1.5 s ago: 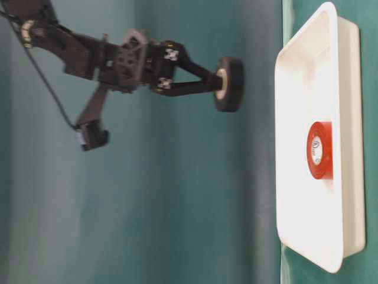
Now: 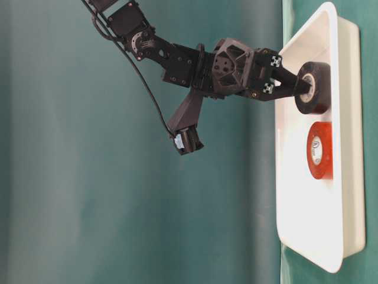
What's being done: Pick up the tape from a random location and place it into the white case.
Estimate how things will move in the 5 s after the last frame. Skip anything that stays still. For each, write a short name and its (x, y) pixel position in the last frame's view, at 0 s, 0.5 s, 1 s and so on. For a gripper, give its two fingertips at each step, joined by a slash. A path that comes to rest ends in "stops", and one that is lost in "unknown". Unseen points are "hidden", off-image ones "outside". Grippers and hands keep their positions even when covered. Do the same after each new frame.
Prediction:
black tape roll: (314, 88) (318, 86) (322, 85) stops
robot's right gripper: (308, 98)/(300, 95) (317, 100)/(291, 90) (254, 89)/(235, 79) (223, 81)/(208, 71) (241, 95)/(219, 98) (249, 93)/(223, 103) (195, 25)/(183, 46) outside outside outside outside

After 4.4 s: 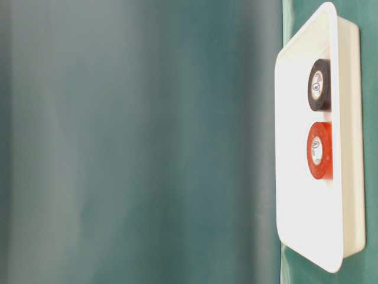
robot's left gripper: outside outside outside outside (217, 226)/outside (187, 69)/(196, 104) outside outside outside outside outside

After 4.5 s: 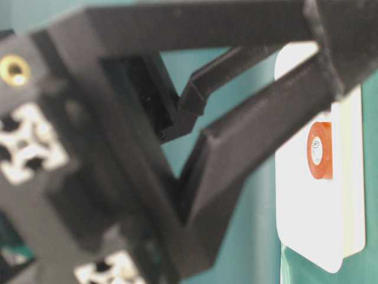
blue tape roll: hidden hidden hidden hidden hidden hidden hidden (337, 124) (148, 138) (49, 155) (50, 157)
robot's left gripper: outside outside outside outside outside outside outside (341, 102)/(365, 120) (113, 92)/(107, 111) (59, 100)/(44, 122) (59, 101)/(45, 123)

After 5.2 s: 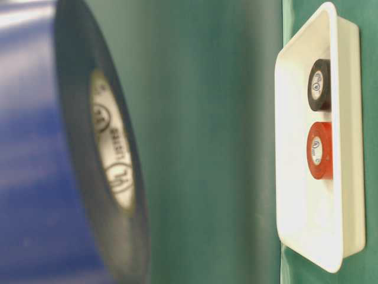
blue tape roll: (50, 157) (46, 206) (69, 260) (103, 275) (164, 234) (199, 200) (190, 190) (195, 193) (200, 196) (210, 198) (251, 201)
robot's left gripper: (59, 101)/(45, 123) (63, 152)/(49, 181) outside outside (168, 201)/(169, 213) (186, 193)/(188, 195) (178, 189)/(179, 188) (182, 192)/(184, 191) (184, 193)/(186, 192) (195, 198)/(197, 197) (268, 204)/(273, 202)

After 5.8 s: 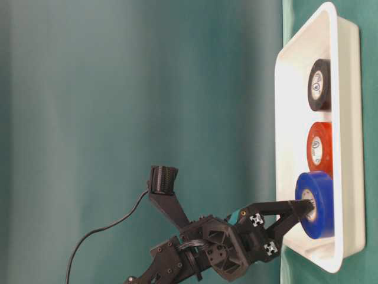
blue tape roll: (317, 205) (332, 206) stops
robot's left gripper: (298, 204)/(304, 203) (288, 207)/(313, 199) (272, 207)/(294, 200) (226, 206)/(240, 199) (235, 181)/(251, 182) (239, 173)/(256, 180) (216, 185)/(227, 195) (172, 220)/(170, 241) (132, 260)/outside (132, 279)/outside outside

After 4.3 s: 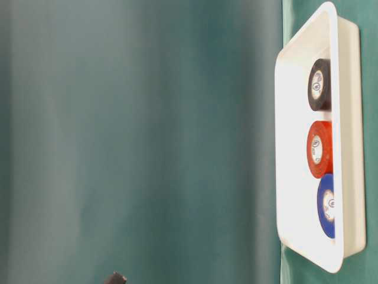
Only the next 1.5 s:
robot's left gripper: (124, 276)/outside (138, 283)/outside outside outside

